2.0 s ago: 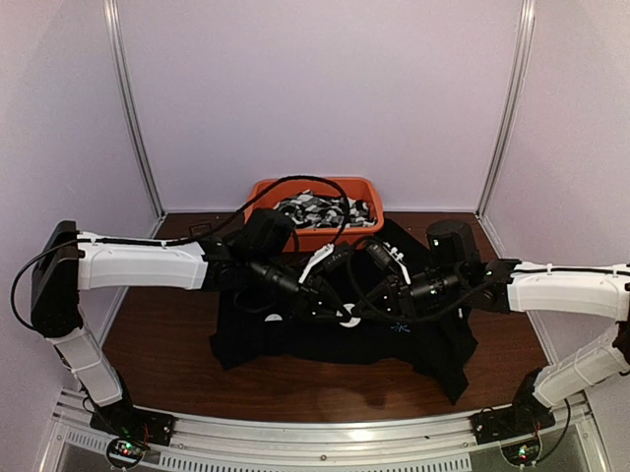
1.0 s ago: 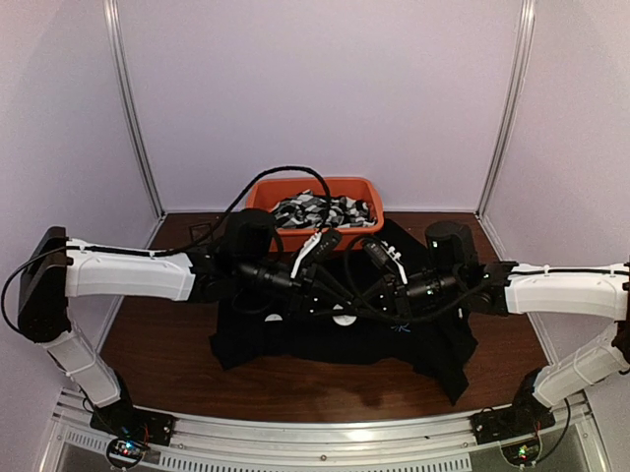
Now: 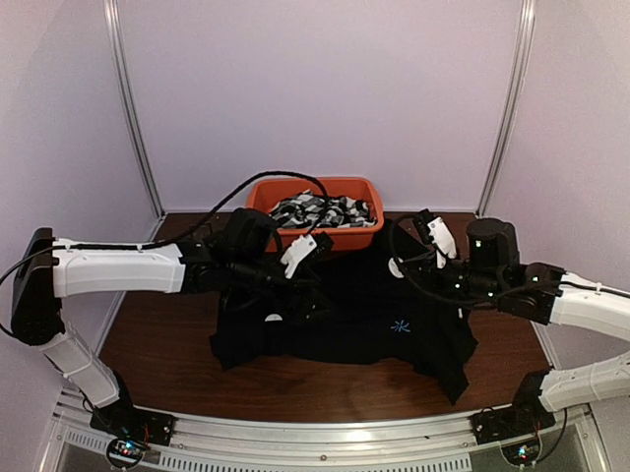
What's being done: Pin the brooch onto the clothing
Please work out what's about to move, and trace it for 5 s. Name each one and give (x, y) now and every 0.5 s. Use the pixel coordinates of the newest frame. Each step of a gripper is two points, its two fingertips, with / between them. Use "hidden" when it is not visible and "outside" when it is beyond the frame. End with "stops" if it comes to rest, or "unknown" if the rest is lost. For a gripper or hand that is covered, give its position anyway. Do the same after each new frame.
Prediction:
round white brooch: (398, 267) (436, 277) (444, 295) (432, 308) (419, 322) (414, 329) (416, 330) (419, 329) (421, 329) (424, 312) (423, 319)
robot's left gripper: (318, 281)/(335, 310) (353, 288)/(362, 320) (374, 300)/(378, 326) (377, 314)/(378, 335) (383, 319)/(383, 335) (384, 325)/(384, 339) (390, 328)/(389, 337) (394, 333)/(392, 343) (395, 336)/(394, 339) stops
robot's right gripper: (400, 266)/(400, 266) (443, 278)/(443, 278) (445, 296)/(445, 296) (425, 318)/(425, 318) (415, 321)/(415, 321) (417, 324)/(417, 324) (417, 328)/(417, 328) (423, 324)/(423, 324) (424, 325)/(424, 325) (427, 312)/(427, 312) (415, 328)/(415, 328)

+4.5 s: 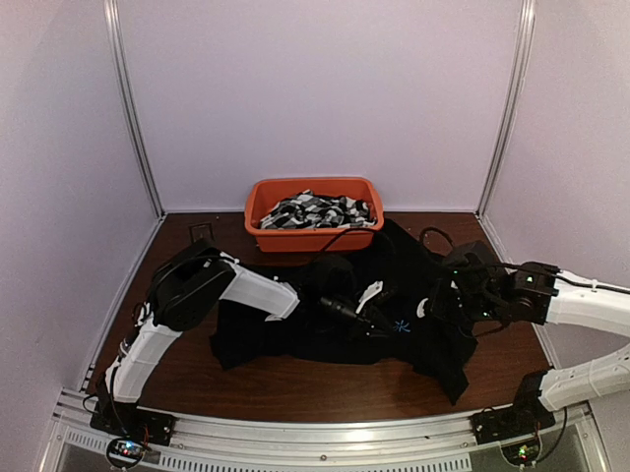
round white brooch: (424, 308) (423, 320) (421, 333) (416, 333) (412, 338) (414, 338) (411, 339) hidden hidden hidden hidden
robot's right gripper: (426, 307)/(426, 307) (417, 329)/(417, 329) (424, 333)/(424, 333) (417, 324)/(417, 324) (414, 337)/(414, 337) (418, 335)/(418, 335) (412, 336)/(412, 336) (408, 338)/(408, 338) (401, 339)/(401, 339) (401, 342)/(401, 342) (403, 346)/(403, 346)

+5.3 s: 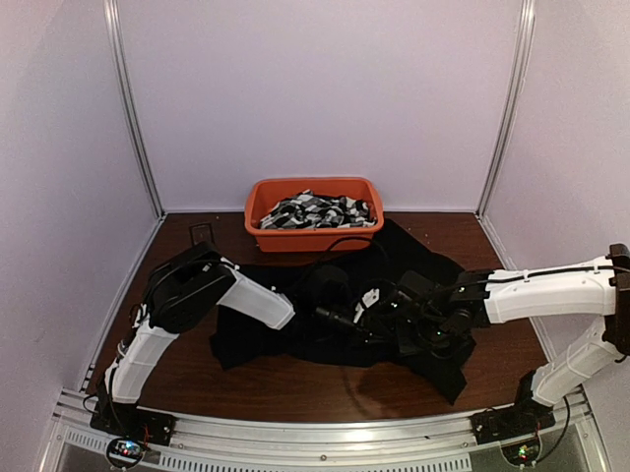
round white brooch: hidden (404, 355) (402, 359) (399, 360) (393, 359) (392, 360) (394, 361) (390, 358) stops
robot's left gripper: (393, 339)/(393, 340) (393, 342)/(393, 342) (390, 345)/(390, 347) (386, 338)/(382, 353) (387, 336)/(381, 355) (390, 338)/(384, 352) (389, 342)/(382, 356) (388, 341)/(381, 353) (380, 340)/(374, 347) (381, 339)/(374, 351) (383, 346)/(378, 356)
robot's right gripper: (403, 346)/(403, 346) (404, 351)/(404, 351) (401, 356)/(401, 356) (398, 358)/(398, 358) (392, 357)/(392, 357) (390, 358)/(390, 358) (393, 360)/(393, 360) (390, 358)/(390, 358) (387, 353)/(387, 353) stops

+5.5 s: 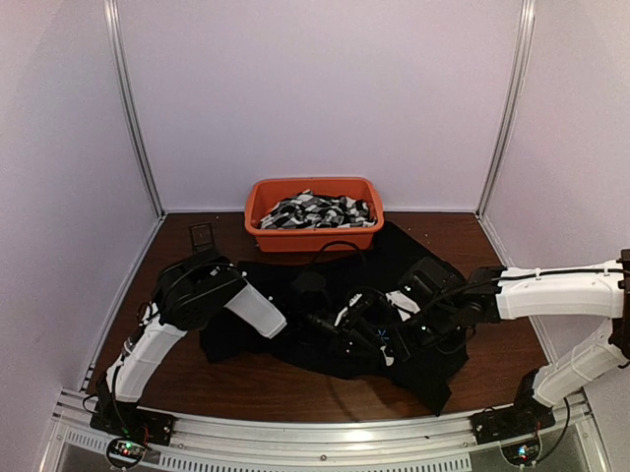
robot's left gripper: (382, 348)/(378, 355) (379, 353)/(379, 354) (381, 350)/(381, 350) (381, 349)/(381, 350) (381, 349)/(381, 349) (381, 349)/(381, 349) (381, 349)/(380, 350) (381, 349)/(379, 351) (379, 345)/(375, 350) (388, 336)/(382, 345) (388, 339)/(381, 350)
robot's right gripper: (388, 353)/(388, 353) (388, 353)/(388, 353) (380, 352)/(391, 347) (385, 339)/(393, 335) (395, 343)/(401, 341) (392, 344)/(398, 342) (392, 346)/(397, 344) (393, 347)/(393, 347) stops

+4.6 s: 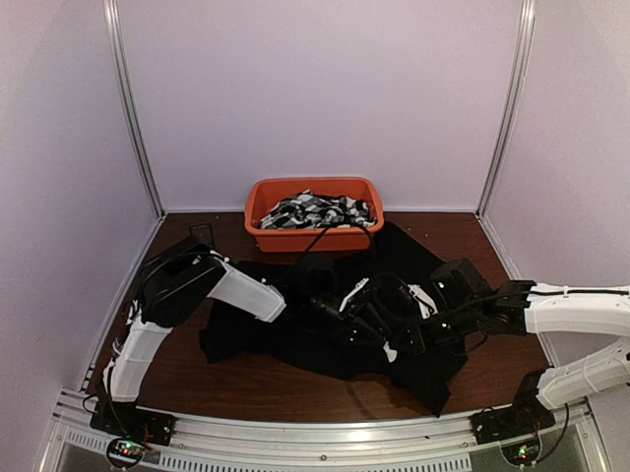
robot's left gripper: (389, 335)/(383, 344) (388, 341)/(381, 352) (388, 346)/(380, 358) (390, 350)/(384, 359) (390, 351)/(385, 358) (389, 352)/(386, 357) (389, 353)/(387, 356) (389, 354)/(387, 356) (389, 354)/(386, 357) (387, 354)/(382, 361) (382, 352)/(377, 358)

